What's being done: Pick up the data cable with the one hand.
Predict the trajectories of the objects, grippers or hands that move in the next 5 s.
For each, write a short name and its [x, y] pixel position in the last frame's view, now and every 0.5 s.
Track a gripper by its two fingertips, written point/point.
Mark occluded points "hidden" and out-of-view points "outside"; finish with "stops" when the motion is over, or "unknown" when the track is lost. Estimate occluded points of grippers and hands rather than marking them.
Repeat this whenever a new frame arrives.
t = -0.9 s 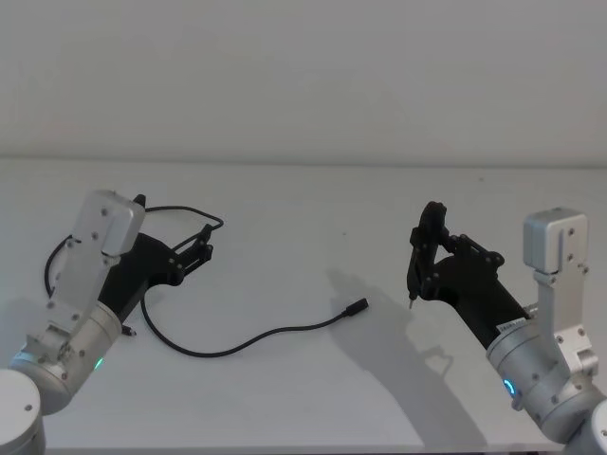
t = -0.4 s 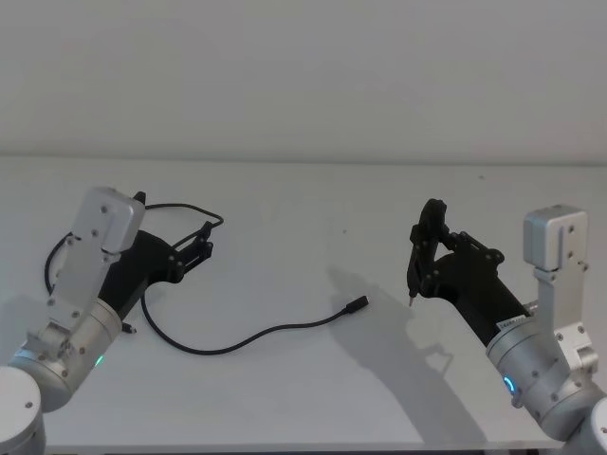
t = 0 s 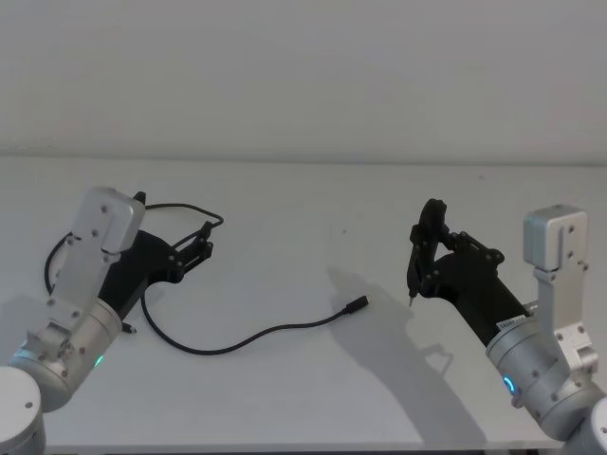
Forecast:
left gripper: [141, 193]/[210, 223] [146, 197]/[212, 228] [158, 206]/[220, 245] [171, 216]/[227, 262] [177, 230]/[225, 283] [191, 244]/[235, 298] [218, 258]/[261, 312] [236, 270]/[275, 323] [242, 276]/[280, 328] [246, 278]/[283, 329] [250, 279]/[285, 328]

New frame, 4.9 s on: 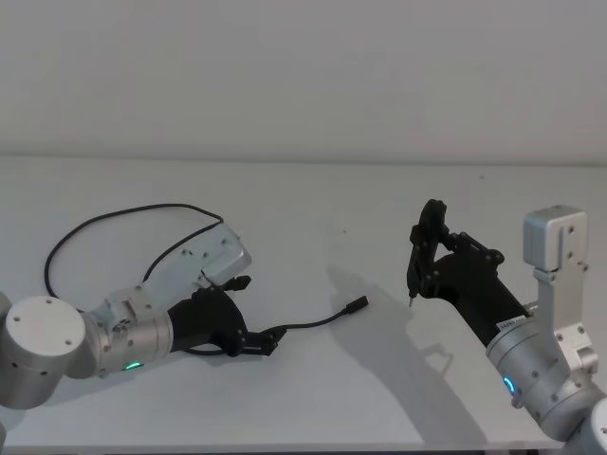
black data cable: [175, 273] [174, 272] [173, 270] [167, 266] [166, 269] [172, 262] [174, 261] stops
black voltage tester pen: [424, 248] [424, 248] [424, 248] [424, 248] [424, 253] [431, 228] [435, 204] [440, 180] [437, 174] [430, 179] [423, 185]
left gripper: [249, 279]/[285, 329] [255, 284]/[284, 326] [260, 290]/[282, 322] [265, 302]/[270, 311] [266, 306]/[269, 312] [275, 290]/[279, 297] [276, 286]/[280, 294] [277, 282]/[281, 290] stops
right gripper: [416, 228]/[437, 224] [416, 228]/[437, 224] [416, 228]/[437, 224] [416, 228]/[437, 224] [416, 233]/[437, 228] [424, 209]/[444, 207] [430, 184]/[449, 184] [436, 159]/[453, 162] [434, 152]/[451, 156] [426, 158]/[443, 161] [419, 162]/[436, 166]

